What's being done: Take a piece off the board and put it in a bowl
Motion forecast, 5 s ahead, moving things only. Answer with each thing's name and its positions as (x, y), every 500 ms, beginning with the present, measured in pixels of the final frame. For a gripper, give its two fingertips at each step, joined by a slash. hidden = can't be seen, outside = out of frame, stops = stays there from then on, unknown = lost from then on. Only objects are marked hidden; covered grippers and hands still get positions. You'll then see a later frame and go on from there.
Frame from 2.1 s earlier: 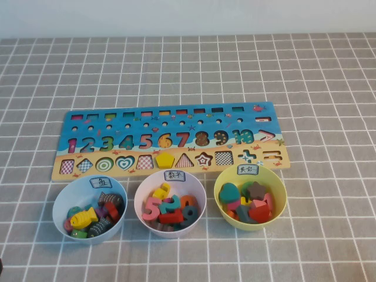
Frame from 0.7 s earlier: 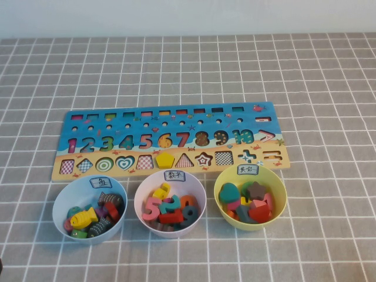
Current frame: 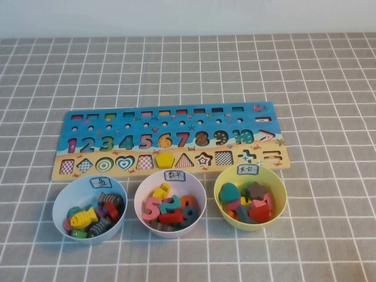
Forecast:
robot's left gripper: outside outside (54, 139)/(54, 139) (130, 121)/(131, 121) (165, 139)/(165, 139) (155, 144)/(177, 149) (154, 156)/(177, 158) (155, 161)/(178, 164) (153, 158)/(175, 162) stops

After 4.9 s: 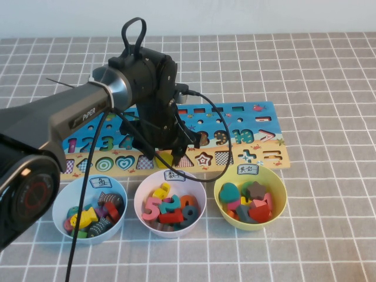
yellow pentagon block: (165, 160) (164, 160) (164, 159) (166, 150) (182, 135) (211, 162) (240, 189) (249, 201) (246, 205) stops
robot's left gripper: (155, 156)/(176, 160) (157, 158)/(172, 161) (157, 156)/(172, 159) (158, 143)/(173, 146) (184, 134)/(197, 143) (229, 191)/(242, 203) (241, 195)/(259, 201) (239, 197)/(256, 203) (239, 198)/(255, 204) (236, 197)/(260, 207) (227, 180)/(245, 189)

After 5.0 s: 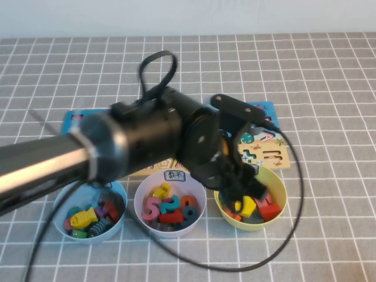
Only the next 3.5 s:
robot's left gripper: (227, 180)/(245, 189) (165, 153)/(165, 153) (96, 185)/(96, 185) (118, 198)/(118, 198) outside outside outside outside

